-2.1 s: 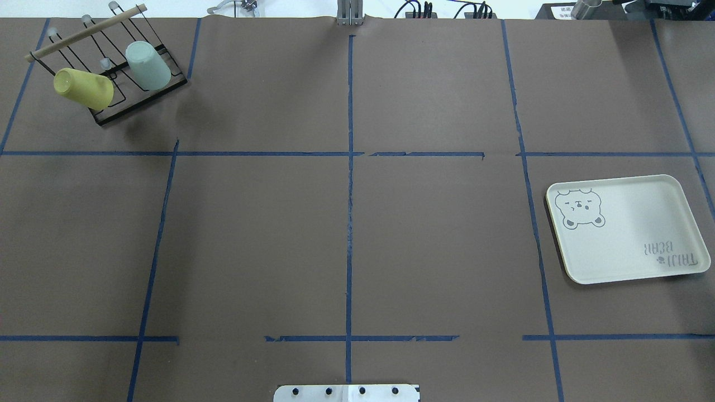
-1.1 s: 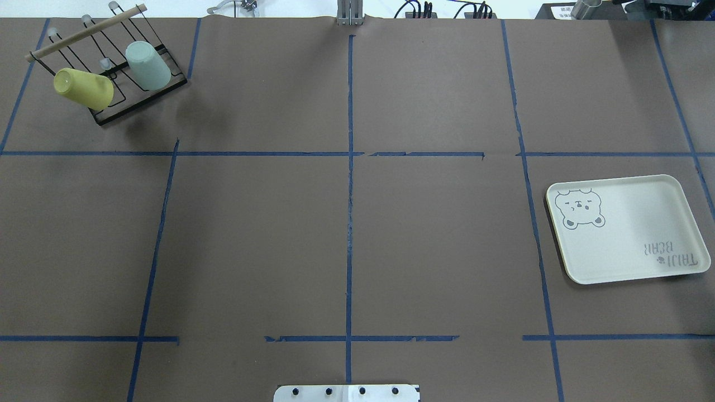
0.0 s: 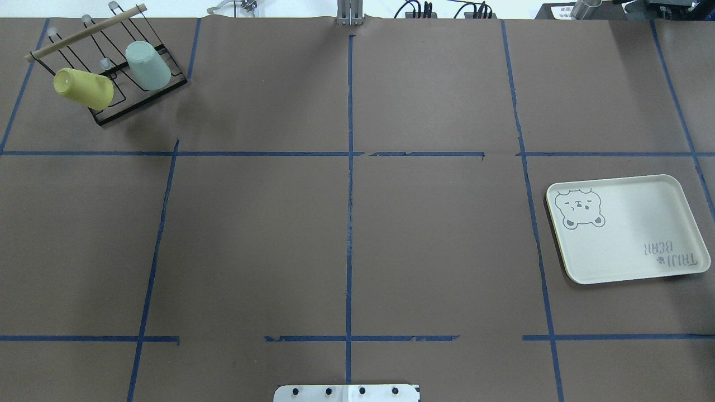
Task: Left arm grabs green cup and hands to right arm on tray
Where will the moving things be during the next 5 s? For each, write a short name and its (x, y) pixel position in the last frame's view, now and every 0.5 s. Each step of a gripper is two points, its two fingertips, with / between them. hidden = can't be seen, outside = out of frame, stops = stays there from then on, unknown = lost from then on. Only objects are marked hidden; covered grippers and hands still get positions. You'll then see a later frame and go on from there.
pale green cup: (147, 65) (147, 65) (147, 65) (147, 65) (147, 65) (147, 65) (147, 65) (147, 65) (133, 45) (119, 25) (168, 62)
robot's left gripper: outside (3, 42)/(52, 47) (68, 39)/(115, 44) (104, 39)/(149, 45) (117, 46)/(160, 51) (122, 50)/(165, 55) (121, 52)/(163, 58) (122, 54)/(162, 59) (123, 42)/(154, 46) (93, 8)/(130, 11) (122, 40)/(156, 33)

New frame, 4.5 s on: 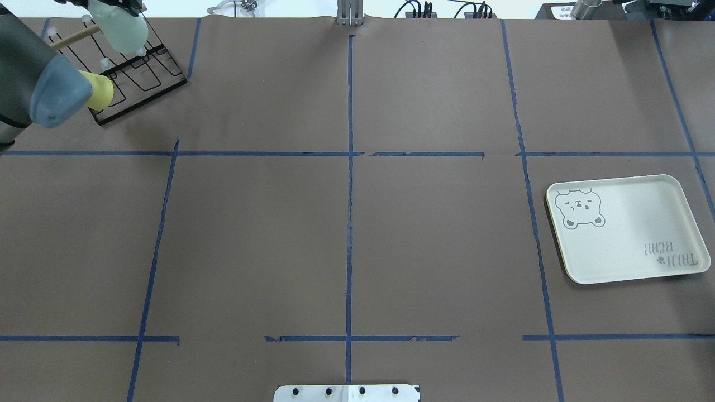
pale green cup: (118, 25) (168, 63) (218, 102) (268, 138) (315, 165) (336, 186) (352, 208) (358, 226) (360, 230) (365, 239) (365, 238)
robot's left gripper: (93, 8)/(130, 11) (123, 40)/(157, 34) (184, 89)/(212, 76) (249, 137)/(271, 118) (297, 168)/(315, 144) (326, 194)/(339, 168) (338, 212)/(347, 182) (344, 229)/(353, 198) (348, 234)/(356, 204) (351, 242)/(361, 212) (351, 242)/(360, 212)
robot's right gripper: outside outside (700, 171)/outside (613, 154)/(641, 164) (536, 151)/(551, 171) (481, 166)/(483, 190) (433, 196)/(424, 221) (410, 203)/(401, 229) (401, 196)/(393, 223) (383, 192)/(379, 219) (370, 202)/(370, 217)

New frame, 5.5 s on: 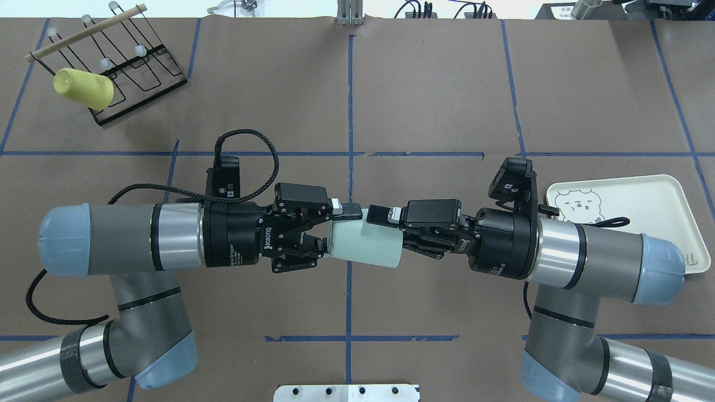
pale green cup: (366, 237) (367, 237) (370, 234) (373, 227) (411, 204) (464, 179) (572, 162) (673, 161) (687, 174) (669, 190) (650, 206)
robot's left gripper: (352, 242)/(361, 212) (352, 242)/(361, 212) (338, 233)/(351, 191) (311, 175)/(325, 133) (240, 147)/(273, 121) (132, 132)/(177, 127) outside/(42, 142) outside outside stops
robot's right gripper: (368, 213)/(368, 222) (368, 218)/(368, 225) (369, 222)/(369, 223) (373, 210)/(374, 211) (389, 194)/(390, 194) (463, 170)/(465, 170) (571, 163)/(573, 162) (650, 171)/(652, 171) (664, 180)/(666, 179) (636, 188)/(637, 187) (621, 212)/(622, 211)

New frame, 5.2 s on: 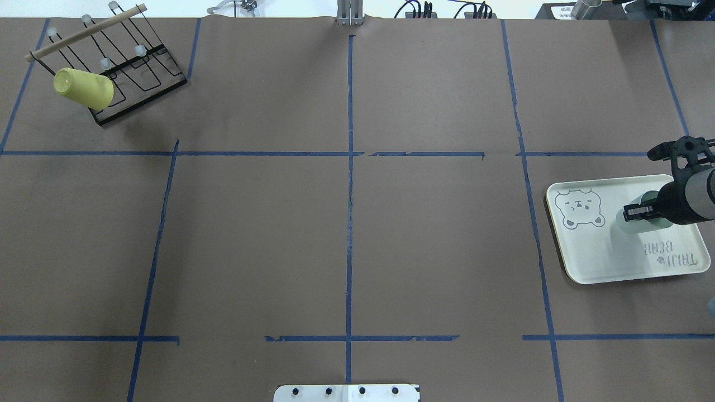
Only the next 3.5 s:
robot's right gripper: (618, 217)/(621, 217) (607, 219)/(634, 215) (660, 196)/(699, 188) outside outside stops

